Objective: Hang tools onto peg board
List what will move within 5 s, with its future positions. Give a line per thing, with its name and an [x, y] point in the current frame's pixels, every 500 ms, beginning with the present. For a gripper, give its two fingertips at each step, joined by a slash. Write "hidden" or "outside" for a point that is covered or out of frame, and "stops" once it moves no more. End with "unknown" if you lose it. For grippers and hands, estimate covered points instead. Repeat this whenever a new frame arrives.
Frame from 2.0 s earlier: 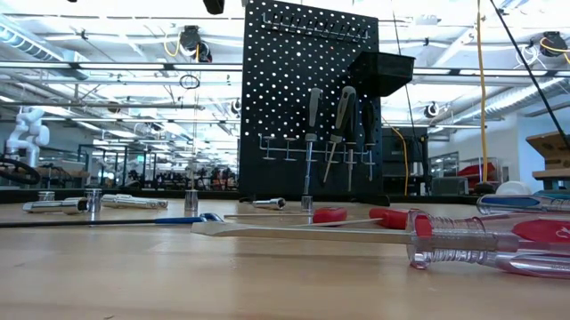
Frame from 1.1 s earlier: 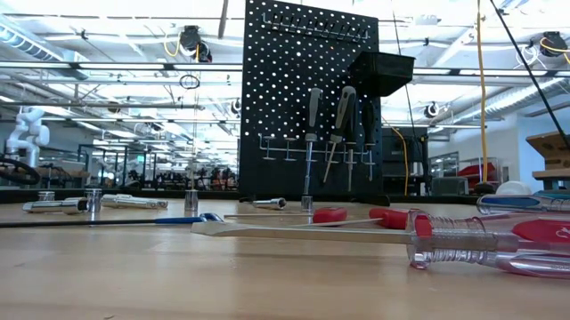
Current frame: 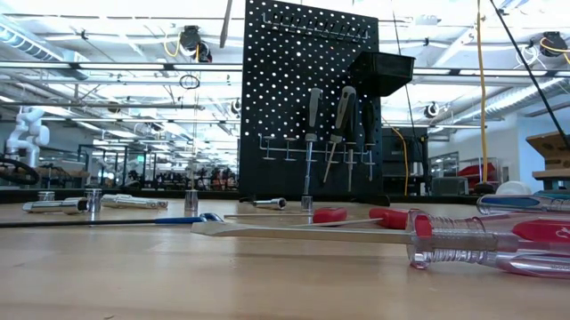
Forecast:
large red-handled screwdriver: [229, 7] [259, 9] [291, 34] [292, 56] [293, 67] [291, 71] [289, 75] [289, 84] [291, 98] [291, 111] [288, 126]
robot's left gripper: outside outside [182, 19]/outside [173, 45]/[179, 15] [175, 42]/[180, 9] stops
robot's right gripper: outside outside outside [283, 19]/[294, 22] [286, 25]/[296, 27] [284, 31]/[294, 33] [281, 30]/[291, 33] [276, 50]/[286, 52] [281, 66]/[292, 68] [281, 79]/[291, 81] [276, 93]/[288, 94]

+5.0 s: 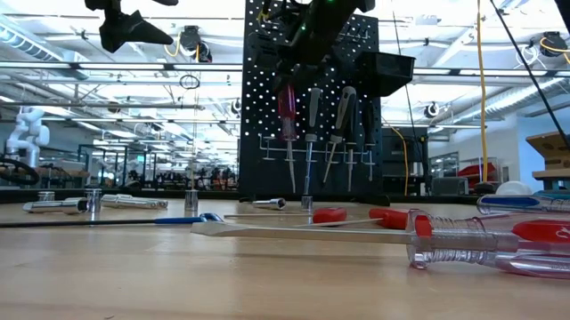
red and clear flathead screwdriver: [429, 242] [429, 242] [429, 242] [429, 242] [429, 242] [415, 200] [392, 130] [374, 75] hidden hidden hidden
robot's left gripper: [173, 42]/[177, 6] [174, 41]/[177, 6] [167, 47]/[165, 8] [201, 62]/[169, 4] [244, 165]/[173, 152] [278, 235]/[231, 263] [246, 253]/[243, 254] [260, 41]/[260, 40] outside outside outside
robot's right gripper: [276, 93]/[288, 94] [261, 84]/[298, 94] [254, 20]/[294, 54] [310, 5]/[361, 54] outside/[449, 39] outside/[501, 35] outside/[505, 36] outside outside outside outside

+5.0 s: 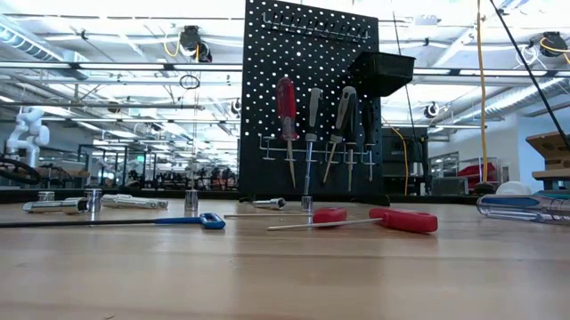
red and clear flathead screwdriver: hidden hidden hidden hidden [241, 8] [254, 33] [266, 58] [270, 77] [268, 93] [268, 100] [267, 117]
robot's right gripper: outside outside outside outside outside [255, 6]/[262, 11] [260, 32]/[268, 34] [264, 45]/[271, 47] [259, 67]/[267, 68] [261, 76]/[268, 77] [258, 95]/[265, 95]

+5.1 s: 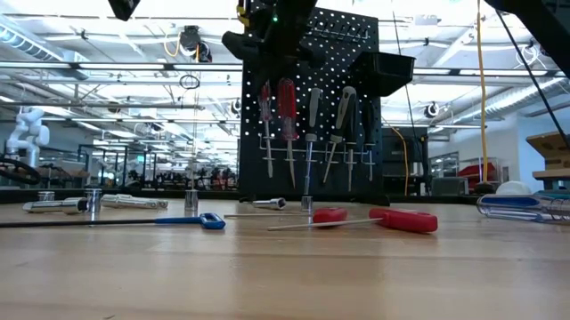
teal-handled screwdriver: [556, 196] [556, 196] [556, 196] [556, 196] [556, 196] [556, 196] [556, 196] [556, 196] [556, 196] [539, 158] [510, 94]
robot's right gripper: [257, 95]/[265, 95] [254, 98]/[276, 98] [249, 78]/[275, 82] [243, 23]/[272, 39] outside/[333, 19] outside outside/[494, 6] [567, 134]/outside [568, 193]/outside outside [547, 205]/[568, 206]

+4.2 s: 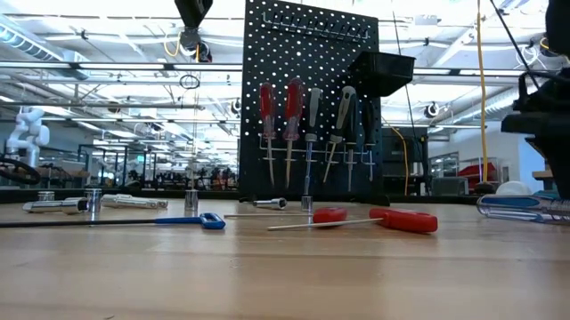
teal-handled screwdriver: [556, 196] [527, 132] [499, 68] [470, 4] hidden hidden hidden [378, 7] [374, 10] stops
robot's right gripper: outside outside [513, 153]/[532, 155] outside outside outside outside outside outside outside outside

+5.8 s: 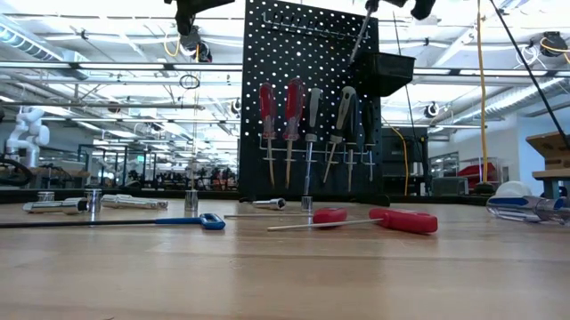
teal-handled screwdriver: [368, 17] [367, 20] [361, 28] stops
blue and clear screwdriver: [535, 210] [535, 210] [535, 210] [535, 210] [535, 210] [535, 210] [535, 210] [535, 210] [535, 210] [486, 147] [437, 83]
robot's left gripper: outside outside outside outside outside [224, 21]/[222, 8] [217, 33]/[215, 23] [218, 33]/[215, 23] [218, 32]/[215, 21] stops
robot's right gripper: outside outside/[377, 5] [358, 9]/[367, 16] [351, 11]/[376, 21] outside/[392, 2] outside outside [471, 118]/[517, 131] [499, 190]/[545, 189] [506, 223]/[545, 226] [459, 174]/[476, 179]

